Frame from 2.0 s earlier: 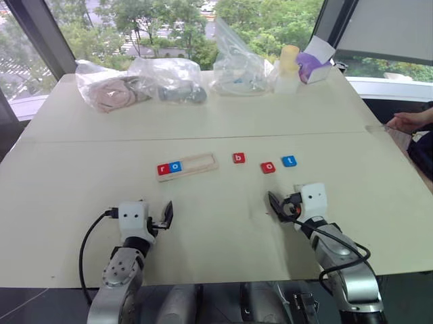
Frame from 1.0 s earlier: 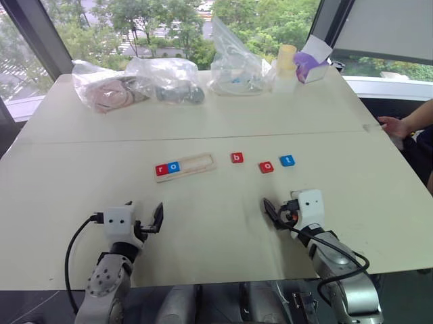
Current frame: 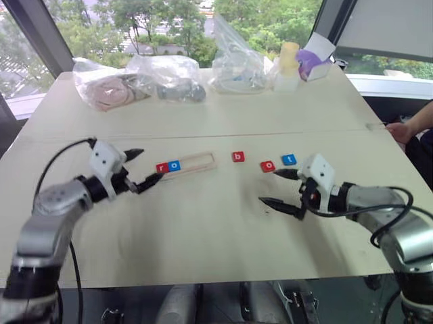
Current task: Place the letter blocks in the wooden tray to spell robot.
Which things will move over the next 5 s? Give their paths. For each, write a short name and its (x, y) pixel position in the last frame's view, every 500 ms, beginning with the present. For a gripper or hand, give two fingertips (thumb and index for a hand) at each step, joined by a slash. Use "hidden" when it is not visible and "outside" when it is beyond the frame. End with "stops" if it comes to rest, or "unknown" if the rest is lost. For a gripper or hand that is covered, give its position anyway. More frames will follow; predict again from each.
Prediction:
wooden tray: (186, 166) (186, 165) (186, 165) (186, 164) (188, 167) (203, 184) (222, 207) (224, 213) (221, 213) (216, 213) (216, 213)
red letter r block: (162, 168) (161, 167) (161, 167) (162, 166) (165, 169) (179, 183) (195, 203) (197, 211) (195, 212) (189, 213) (189, 213)
blue letter o block: (174, 166) (173, 165) (173, 164) (174, 163) (177, 167) (192, 182) (209, 204) (211, 211) (209, 211) (202, 211) (202, 211)
blue letter t block: (289, 159) (290, 159) (289, 158) (289, 158) (289, 159) (291, 161) (291, 161) (289, 161) (288, 161) hidden (281, 156)
left gripper: (144, 150)/(164, 173) (158, 151)/(164, 172) (162, 159)/(167, 181) (163, 159)/(169, 181) (166, 161)/(171, 182) (181, 174)/(182, 197) (199, 193)/(198, 219) (200, 201)/(200, 228) (190, 200)/(192, 231) (158, 194)/(164, 222) (166, 174)/(178, 202)
right gripper: (258, 198)/(273, 172) (250, 177)/(265, 148) (247, 201)/(260, 168) (249, 201)/(262, 168) (251, 201)/(264, 168) (248, 199)/(263, 167) (243, 199)/(257, 166) (242, 196)/(257, 165) (236, 188)/(251, 159) (220, 157)/(236, 140) (217, 160)/(235, 148)
hand on the left: (386, 126)/(388, 133) (389, 125)/(392, 133) (386, 125)/(390, 133) (385, 126)/(390, 134) (385, 128)/(390, 135) (388, 131)/(393, 139) (386, 130)/(392, 138) (385, 129)/(391, 137) (382, 126)/(387, 134) (374, 122)/(379, 130) (373, 122)/(379, 130)

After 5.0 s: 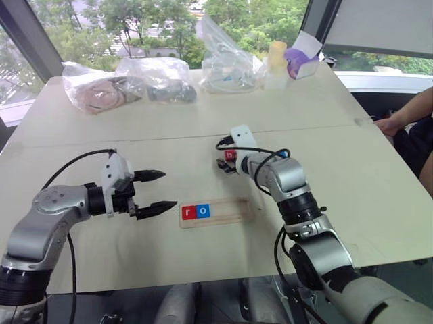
red letter b block: (230, 155) (231, 157) (274, 198) (275, 199) (274, 199) (269, 199) (230, 207) (223, 208) (220, 208) stops
left gripper: (166, 174)/(178, 202) (169, 168)/(182, 195) (179, 179)/(190, 207) (181, 178)/(191, 205) (182, 180)/(191, 209) (180, 182)/(189, 211) (181, 184)/(188, 215) (181, 184)/(189, 214) (181, 182)/(191, 213) stops
right gripper: (217, 160)/(235, 148) (227, 164)/(235, 152) (269, 202)/(280, 191) (268, 210)/(284, 185) (276, 214)/(278, 187) (268, 207)/(269, 192) (228, 214)/(229, 198) (222, 216)/(223, 200) (219, 219)/(220, 199) (217, 227)/(217, 196) (235, 174)/(248, 150)

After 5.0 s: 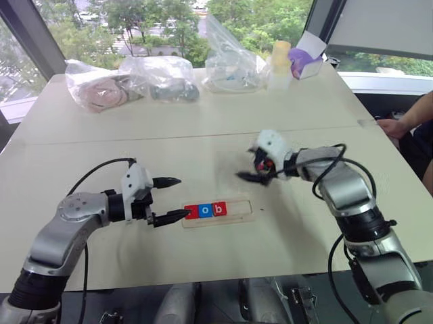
red letter o block: (262, 164) (261, 164) (260, 165) (279, 200) (280, 201) (280, 202) (277, 199) (237, 209) (235, 208) stops
left gripper: (182, 181)/(192, 211) (185, 180)/(195, 209) (183, 178)/(194, 207) (195, 176)/(205, 206) (196, 174)/(206, 203) (195, 172)/(206, 201) stops
right gripper: (235, 174)/(248, 150) (246, 169)/(262, 153) (254, 167)/(266, 158) (272, 202)/(283, 192) (277, 212)/(283, 187) (279, 219)/(277, 190) (271, 207)/(270, 193) (231, 219)/(231, 202) (228, 216)/(228, 200) (227, 217)/(226, 197) (228, 215)/(227, 185)

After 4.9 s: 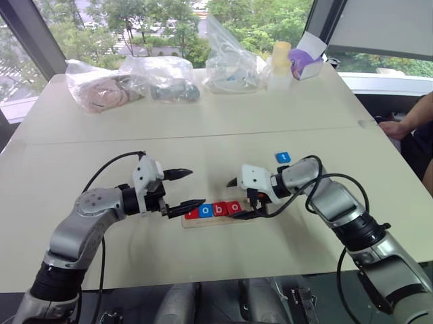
blue letter t block: (283, 157) (283, 157) (283, 157) (282, 157) (283, 159) (285, 182) (287, 200) (291, 196) (286, 191) (279, 202) (279, 202)
left gripper: (194, 171)/(206, 200) (194, 171)/(206, 200) (195, 171)/(207, 200) (198, 171)/(210, 200) (198, 171)/(210, 200) (199, 171)/(212, 199) (201, 170)/(213, 198) stops
right gripper: (227, 216)/(226, 186) (232, 212)/(230, 182) (249, 174)/(262, 150) (268, 158)/(286, 146) (274, 159)/(288, 152) (272, 182)/(291, 175) (266, 202)/(289, 186) (286, 216)/(291, 191) (287, 215)/(288, 187) (283, 224)/(282, 194) (277, 214)/(284, 189)

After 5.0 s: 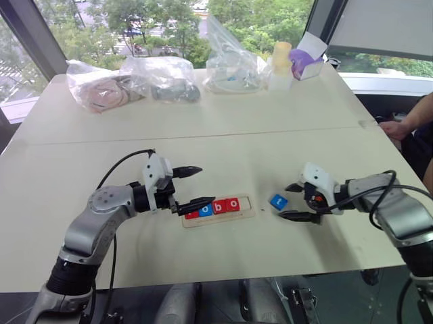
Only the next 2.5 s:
blue letter t block: (279, 202) (280, 202) (277, 203) (252, 197) (246, 202) (243, 203)
right gripper: (277, 214)/(284, 189) (268, 214)/(281, 193) (271, 209)/(279, 197) (250, 205)/(250, 190) (246, 210)/(244, 194) (242, 211)/(240, 195)
hand on the left: (379, 124)/(384, 132) (380, 124)/(384, 131) (378, 122)/(383, 130) (378, 122)/(382, 129) (384, 107)/(376, 115) (373, 117)/(380, 122)
hand on the right: outside outside outside outside (388, 134)/(386, 137) (395, 146)/(392, 146)

